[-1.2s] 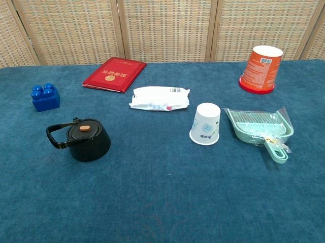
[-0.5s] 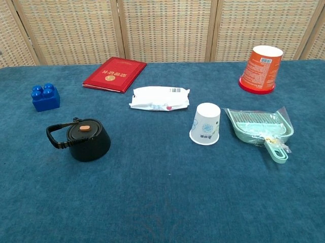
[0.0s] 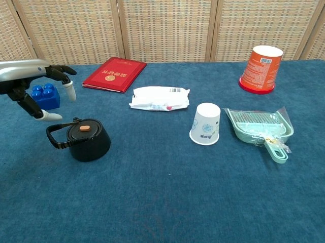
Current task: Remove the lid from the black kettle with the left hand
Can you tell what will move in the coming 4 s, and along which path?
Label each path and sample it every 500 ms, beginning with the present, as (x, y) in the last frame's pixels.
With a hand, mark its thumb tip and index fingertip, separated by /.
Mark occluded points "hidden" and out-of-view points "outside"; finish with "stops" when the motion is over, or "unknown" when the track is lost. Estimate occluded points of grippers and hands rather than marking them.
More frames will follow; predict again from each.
black kettle lid with orange knob: (84, 130) (84, 130) (84, 130) (84, 130) (83, 130) (74, 115) (55, 112) (38, 135) (37, 145)
left robot hand: (61, 117)/(73, 100) (73, 124)/(81, 113) (80, 131)/(87, 121) (83, 132)/(88, 123) (84, 132)/(87, 126) (75, 116)/(77, 110) (56, 112)/(57, 106) (38, 134)/(46, 118) (36, 143)/(52, 109)

